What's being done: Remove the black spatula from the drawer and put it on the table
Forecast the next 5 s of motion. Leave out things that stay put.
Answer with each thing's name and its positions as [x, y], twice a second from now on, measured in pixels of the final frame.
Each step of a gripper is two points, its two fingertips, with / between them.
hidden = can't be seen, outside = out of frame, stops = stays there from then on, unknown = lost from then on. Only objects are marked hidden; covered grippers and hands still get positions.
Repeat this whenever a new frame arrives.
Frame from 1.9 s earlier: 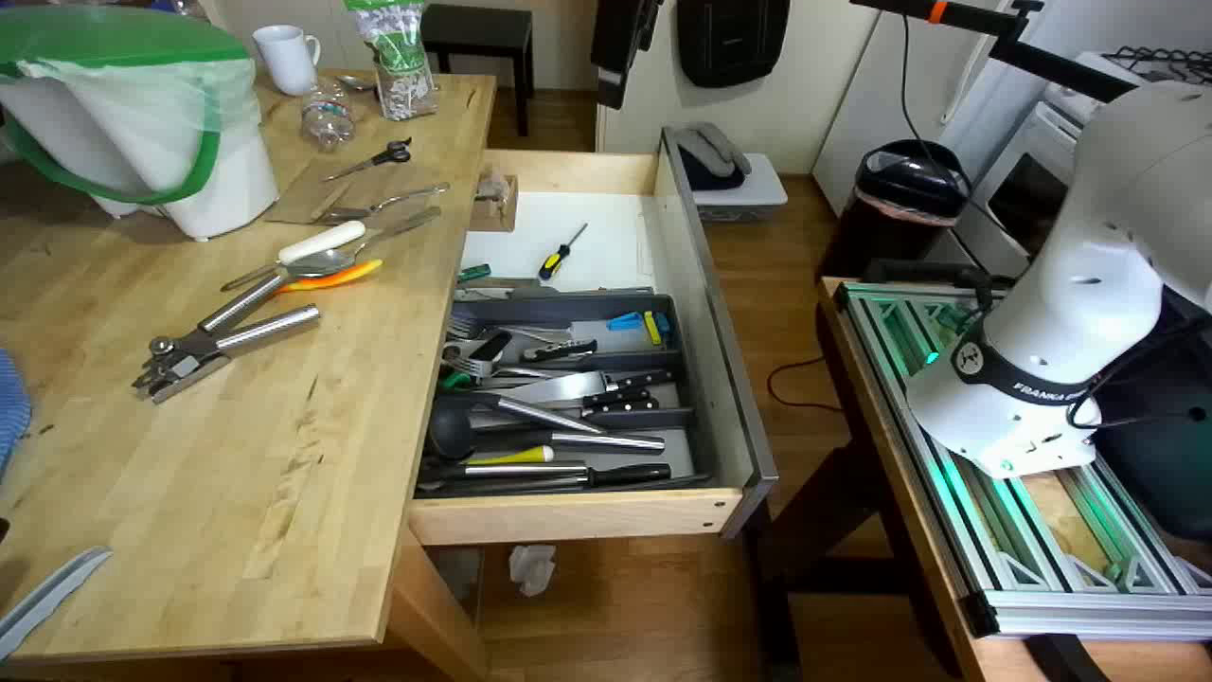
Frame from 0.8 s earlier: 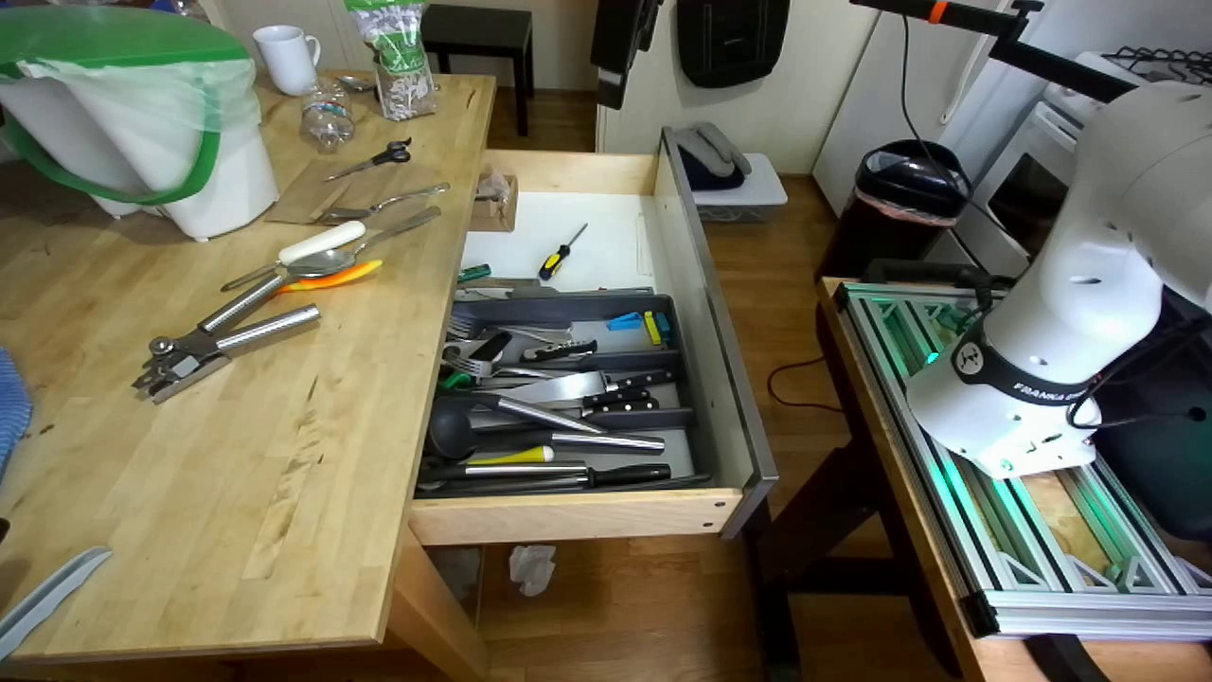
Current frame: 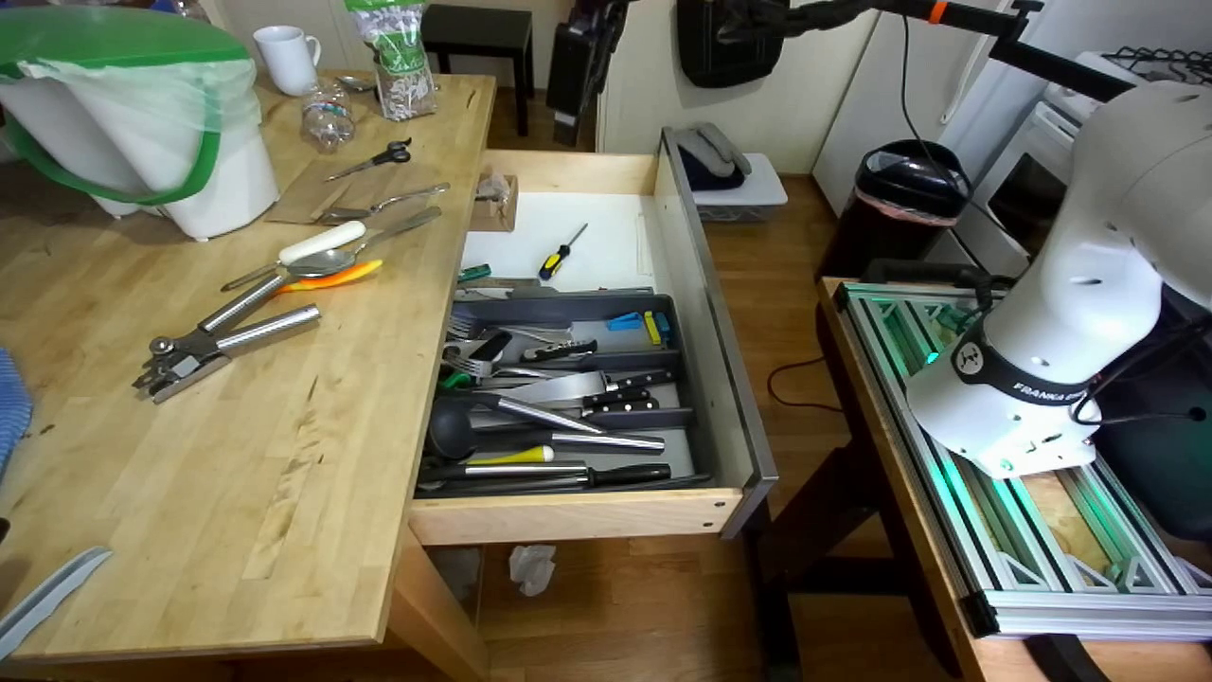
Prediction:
gripper: [589, 89]/[565, 140] [552, 182]/[541, 232] [549, 194]/[539, 243] [512, 295]/[501, 340] [526, 347]/[516, 388] [538, 349]/[527, 389] [530, 371]/[520, 412] [534, 384]/[522, 423] [524, 397]/[517, 420] [519, 407]/[515, 422] [518, 410]/[516, 420]

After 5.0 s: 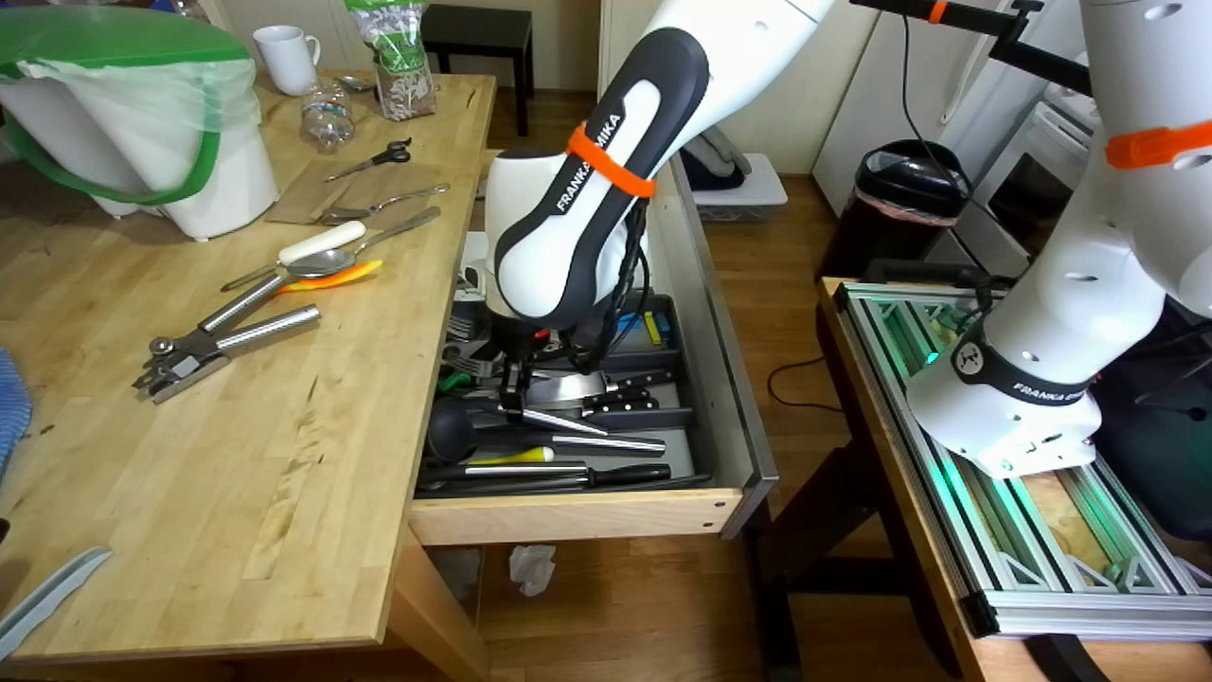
black slotted spatula with steel handle: [494, 407] [523, 393] [530, 368] [530, 358] [535, 348] [545, 344] [547, 324] [542, 298] [530, 267] [513, 239] [503, 228]
gripper: [518, 410]/[516, 420] [546, 397]/[544, 407] [557, 374]/[553, 382] [560, 369]/[552, 372] [563, 365]/[553, 363] [568, 364]/[556, 361] [567, 350]/[554, 347] [563, 328]/[551, 328] [567, 300]/[559, 305] [581, 260]/[578, 266] [582, 261]/[579, 267]

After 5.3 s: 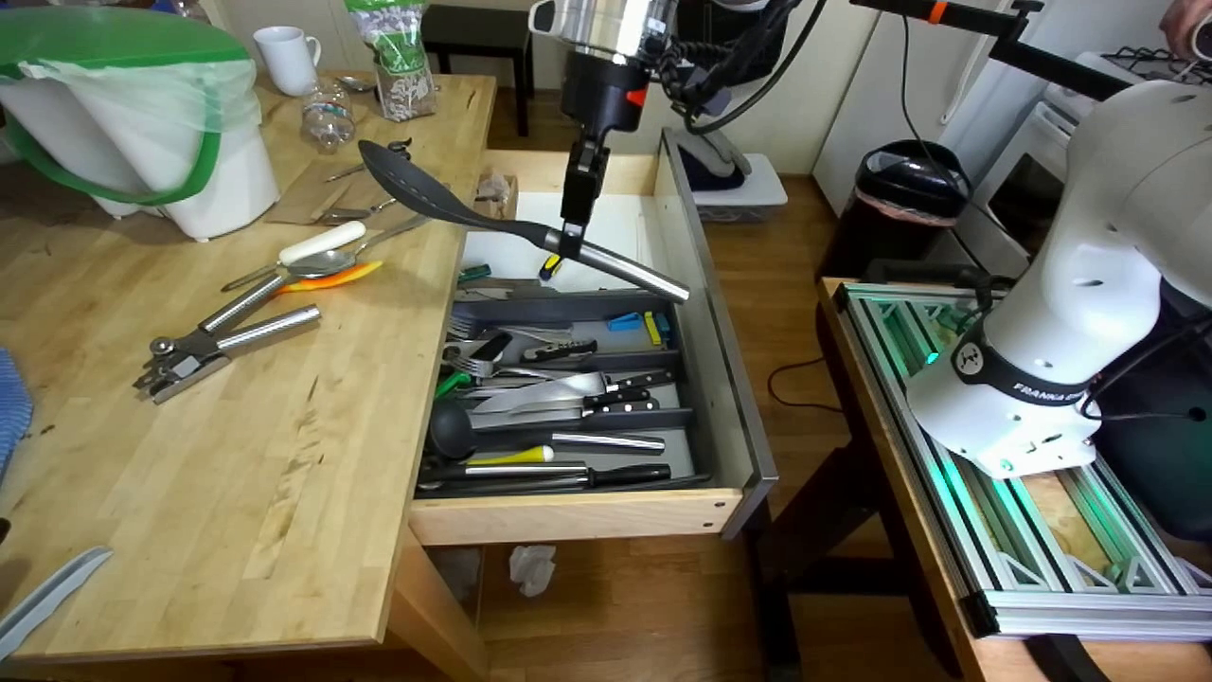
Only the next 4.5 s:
black slotted spatula with steel handle: [496, 224] [390, 186] [289, 243] [254, 307] [215, 357] [176, 387] [186, 409] [188, 420] [194, 426] [200, 430]
gripper: [571, 250]/[570, 257] [500, 195]/[503, 203] [413, 229]/[419, 238] [372, 272]/[380, 282] [336, 300]/[346, 312] [300, 328]/[312, 340] [305, 340]/[317, 351] [304, 346]/[316, 357] [305, 348]/[321, 362] [225, 273]/[270, 324]

